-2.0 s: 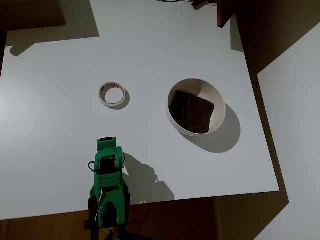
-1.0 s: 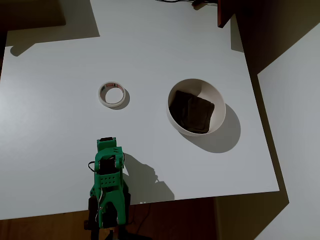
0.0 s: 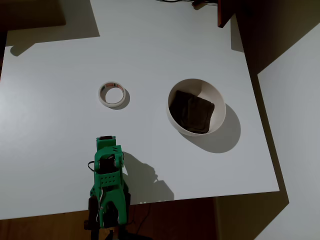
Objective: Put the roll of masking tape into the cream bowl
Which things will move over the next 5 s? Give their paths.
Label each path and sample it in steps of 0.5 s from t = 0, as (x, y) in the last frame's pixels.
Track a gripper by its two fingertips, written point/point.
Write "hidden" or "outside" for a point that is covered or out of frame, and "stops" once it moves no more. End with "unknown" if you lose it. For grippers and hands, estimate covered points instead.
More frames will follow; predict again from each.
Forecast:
roll of masking tape: (112, 94) (112, 94) (112, 94) (112, 94) (112, 94) (112, 94) (112, 94) (112, 94) (106, 84) (109, 69) (135, 63)
gripper: (107, 140)/(107, 140) (110, 114)/(110, 114) (117, 101)/(117, 101) (107, 102)/(108, 92) (112, 101)/(114, 91) (108, 104)/(110, 95) (107, 106)/(109, 99) (105, 106)/(106, 101) (104, 97)/(104, 96) (103, 81)/(103, 79) (131, 76)/(131, 74)

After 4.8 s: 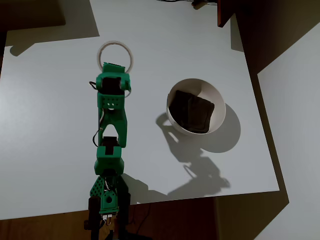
roll of masking tape: (115, 59) (166, 69) (181, 87) (196, 105) (195, 111) (192, 112) stops
gripper: (115, 76)/(116, 74) (159, 85)/(160, 83) (200, 110)/(201, 109) (194, 121)/(196, 120) (189, 117)/(192, 114) (189, 117)/(194, 113) (181, 100)/(181, 100) (142, 86)/(142, 86) (99, 100)/(99, 100) (102, 118)/(102, 118) (108, 127)/(108, 127)

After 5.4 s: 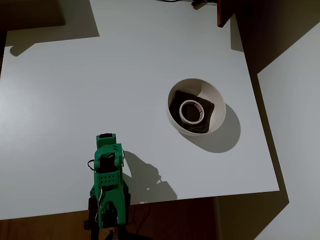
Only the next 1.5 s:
gripper: (108, 137)/(108, 137) (108, 139)/(108, 139) (110, 143)/(110, 143) (109, 143)/(109, 143)

